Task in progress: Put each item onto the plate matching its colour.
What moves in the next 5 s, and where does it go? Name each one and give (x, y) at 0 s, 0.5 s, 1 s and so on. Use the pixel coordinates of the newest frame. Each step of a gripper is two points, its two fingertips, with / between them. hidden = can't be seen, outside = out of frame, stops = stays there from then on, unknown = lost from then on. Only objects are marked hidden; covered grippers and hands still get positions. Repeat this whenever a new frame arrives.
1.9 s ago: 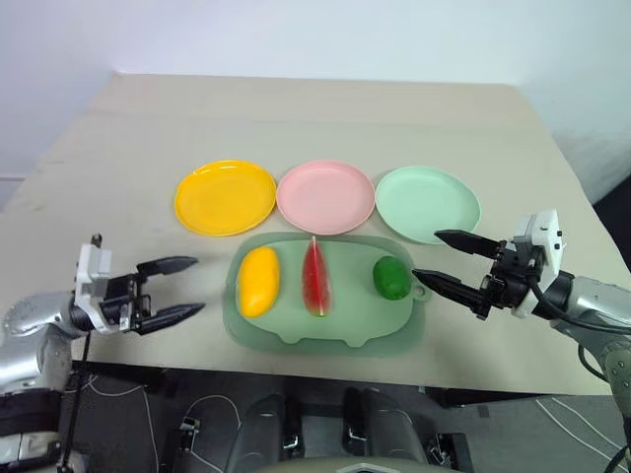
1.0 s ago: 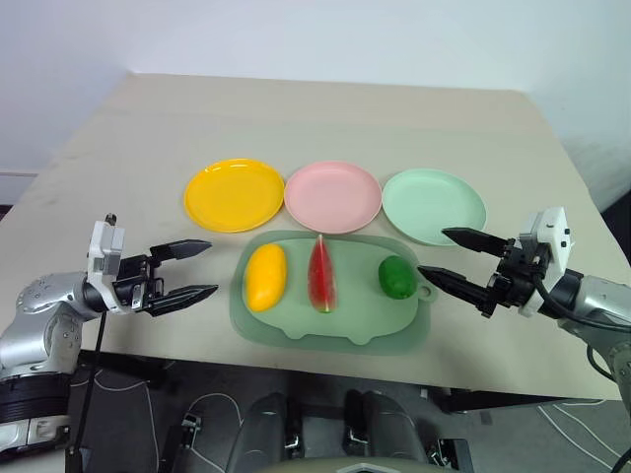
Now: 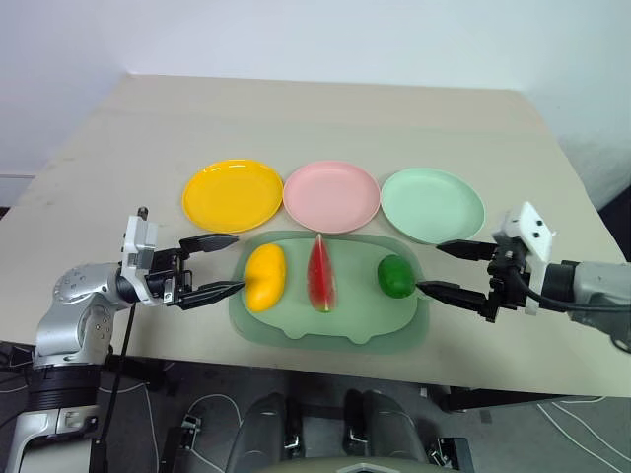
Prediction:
green lime: (397, 277) (397, 277) (393, 274) (388, 271) (397, 251) (415, 210) (425, 195) (433, 193) stops
right gripper: (436, 246)/(415, 285) (419, 244)/(395, 263) (407, 253)/(385, 270) (394, 262)/(375, 276) (399, 247)/(381, 261) (416, 208)/(398, 219) (425, 191)/(408, 200) (433, 177)/(412, 186) (386, 204)/(362, 216) (340, 232)/(311, 246) (329, 248)/(302, 263)

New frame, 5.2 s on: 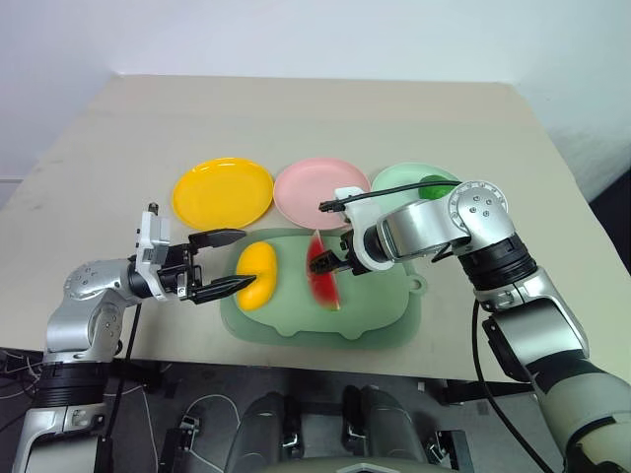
red watermelon slice: (322, 273) (321, 268) (317, 275) (324, 274) (320, 273) (315, 270) (317, 271) (314, 280) (321, 265) (327, 247) (333, 230)
left gripper: (247, 233)/(256, 277) (249, 229)/(260, 271) (247, 232)/(257, 274) (244, 235)/(252, 277) (238, 240)/(246, 283) (240, 236)/(250, 278) (251, 245)/(262, 291) (259, 233)/(274, 278) (249, 238)/(263, 282) (240, 244)/(253, 286) (230, 249)/(244, 291)
right gripper: (333, 251)/(310, 267) (332, 260)/(315, 277) (314, 252)/(308, 262) (327, 263)/(313, 275) (326, 268)/(312, 283) (321, 263)/(311, 273) (320, 261)/(311, 271) (332, 261)/(309, 290) (335, 250)/(314, 277) (339, 235)/(320, 258) (342, 220)/(326, 239)

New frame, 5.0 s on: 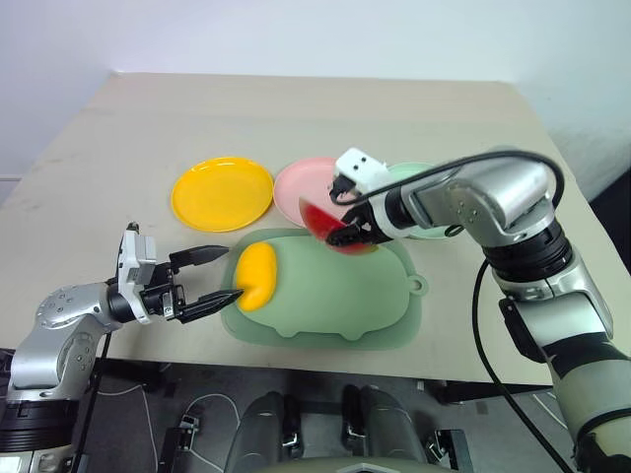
red watermelon slice: (333, 230) (326, 178) (323, 193) (322, 194) (325, 193) (327, 193) (329, 193) (334, 194) stops
yellow mango: (256, 276) (255, 276) (249, 278) (250, 278) (252, 277) (256, 276) (261, 275) (266, 272) (272, 269) (283, 266) (289, 262)
left gripper: (230, 249)/(244, 291) (227, 249)/(242, 290) (231, 245)/(247, 286) (232, 241)/(249, 282) (224, 235)/(244, 272) (221, 242)/(247, 274) (230, 252)/(259, 276) (238, 253)/(265, 269) (249, 252)/(277, 265) (268, 253)/(296, 263) (281, 254)/(307, 261)
right gripper: (342, 220)/(326, 239) (335, 174)/(317, 188) (331, 183)/(312, 201) (330, 165)/(303, 189) (344, 166)/(325, 200) (370, 210)/(361, 256) (376, 224)/(369, 272) (376, 223)/(368, 270) (378, 222)/(369, 269) (383, 221)/(373, 268) (386, 219)/(375, 266)

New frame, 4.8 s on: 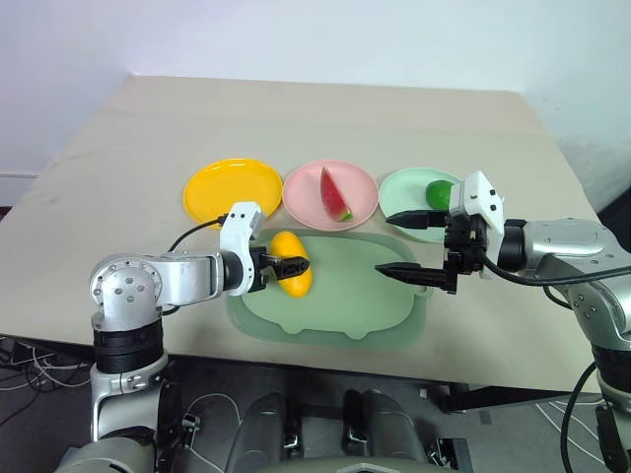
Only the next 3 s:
yellow mango: (291, 264) (287, 260) (231, 213) (217, 183) (214, 178) (210, 177) (207, 174)
left gripper: (282, 255)/(310, 263) (280, 253)/(303, 258) (229, 206)/(249, 211) (213, 181)/(233, 183) (204, 182)/(228, 191) (195, 188)/(222, 206) (194, 197)/(223, 223)
right gripper: (385, 220)/(375, 267) (386, 218)/(375, 265) (384, 207)/(372, 256) (380, 198)/(367, 246) (385, 192)/(369, 237) (393, 186)/(372, 228) (399, 188)/(378, 228)

